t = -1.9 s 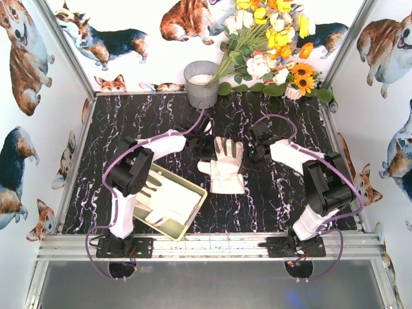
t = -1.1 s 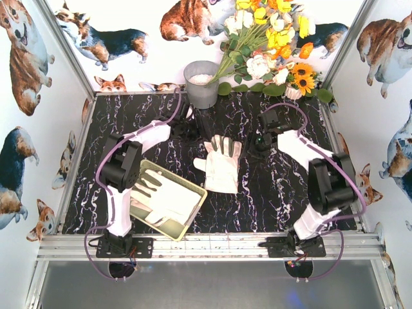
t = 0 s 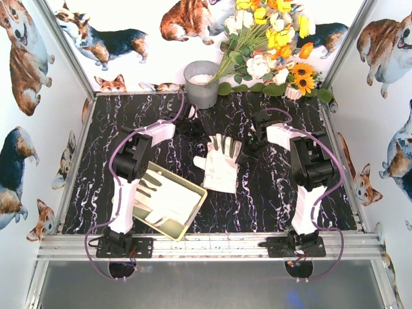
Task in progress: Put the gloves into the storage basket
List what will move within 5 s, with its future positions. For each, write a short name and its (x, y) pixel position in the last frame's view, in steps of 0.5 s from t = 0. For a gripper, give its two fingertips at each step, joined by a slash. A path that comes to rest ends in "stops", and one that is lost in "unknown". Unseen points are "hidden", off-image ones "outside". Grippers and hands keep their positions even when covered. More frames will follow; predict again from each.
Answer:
white work glove: (221, 164) (220, 161) (219, 162) (219, 162) (219, 162) (219, 162) (219, 162) (219, 163) (219, 164) (226, 166) (229, 160)
robot's left gripper: (211, 141)/(211, 141) (217, 133)/(217, 133) (214, 137)/(218, 136) (204, 140)/(211, 139) (206, 156)/(209, 155) (207, 156)/(209, 156) (207, 160)/(208, 160) (207, 161)/(208, 161) (206, 162)/(208, 161) (195, 139)/(207, 137) (170, 148)/(188, 144)
robot's right gripper: (236, 162)/(237, 163) (236, 162)/(237, 163) (235, 160)/(239, 162) (234, 154)/(240, 158) (233, 161)/(239, 166) (233, 164)/(239, 169) (231, 165)/(236, 170) (226, 165)/(231, 170) (226, 168)/(226, 168) (234, 170)/(234, 170) (239, 168)/(239, 168)

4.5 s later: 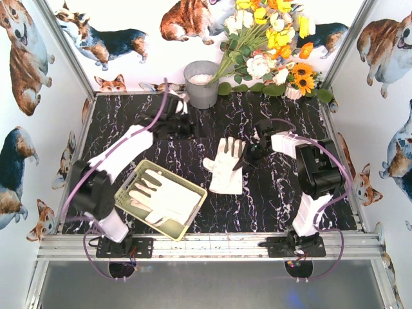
white work glove: (226, 166) (230, 160) (229, 154) (214, 146) (210, 144) (207, 143) (207, 146) (207, 152) (207, 156) (191, 167) (177, 183)
robot's left gripper: (195, 139)/(207, 137) (169, 148)/(188, 144) (165, 154)/(183, 149) (184, 148)/(195, 144) (194, 148)/(198, 145) (197, 147)/(199, 143) (197, 148)/(198, 146) (197, 148)/(197, 147) (196, 151)/(196, 151) (183, 164)/(183, 164) (164, 187)/(164, 187)
robot's right gripper: (234, 170)/(234, 170) (239, 168)/(239, 168) (235, 152)/(235, 153) (218, 147)/(218, 147) (212, 143)/(212, 143) (212, 142)/(212, 142) (212, 147)/(212, 147) (214, 154)/(214, 154) (215, 157)/(215, 157) (201, 166)/(201, 166) (180, 180)/(181, 180)

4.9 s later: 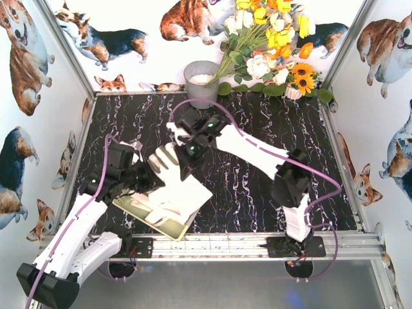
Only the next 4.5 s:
white work glove: (177, 182) (174, 189) (171, 195) (170, 198) (170, 199) (170, 199) (173, 193) (177, 184) stops
white work glove: (165, 198) (165, 198) (165, 198) (165, 198) (166, 198) (166, 198) (170, 193) (176, 187) stops
pale green storage basket: (160, 200) (160, 200) (160, 200) (160, 200) (161, 199) (162, 198) (166, 193) (173, 186) stops
robot's left gripper: (165, 184)/(165, 184) (160, 197)/(160, 197) (158, 201)/(158, 201) (154, 207)/(156, 206) (140, 206)/(153, 199) (158, 210)/(164, 207) (165, 207)/(170, 204) (172, 189)/(182, 184) (157, 134)/(174, 130) (100, 145)/(119, 134)
robot's right gripper: (182, 178)/(182, 178) (175, 187)/(176, 187) (173, 190)/(173, 189) (170, 191)/(174, 188) (170, 179)/(176, 174) (173, 190)/(177, 188) (183, 188)/(185, 187) (185, 177)/(192, 175) (203, 132)/(219, 127) (276, 141)/(297, 147)

